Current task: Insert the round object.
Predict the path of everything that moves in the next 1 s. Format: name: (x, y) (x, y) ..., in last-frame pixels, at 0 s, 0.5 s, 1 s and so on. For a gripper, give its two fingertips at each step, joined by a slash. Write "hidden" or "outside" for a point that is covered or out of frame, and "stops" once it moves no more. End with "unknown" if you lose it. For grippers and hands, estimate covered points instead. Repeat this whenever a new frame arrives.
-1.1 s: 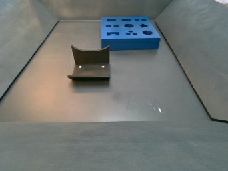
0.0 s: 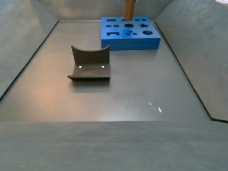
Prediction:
brown cylinder peg: (130, 7) (130, 15) (130, 22)
robot gripper: (125, 0)/(136, 1) (125, 10)/(137, 10) (125, 18)/(137, 18)

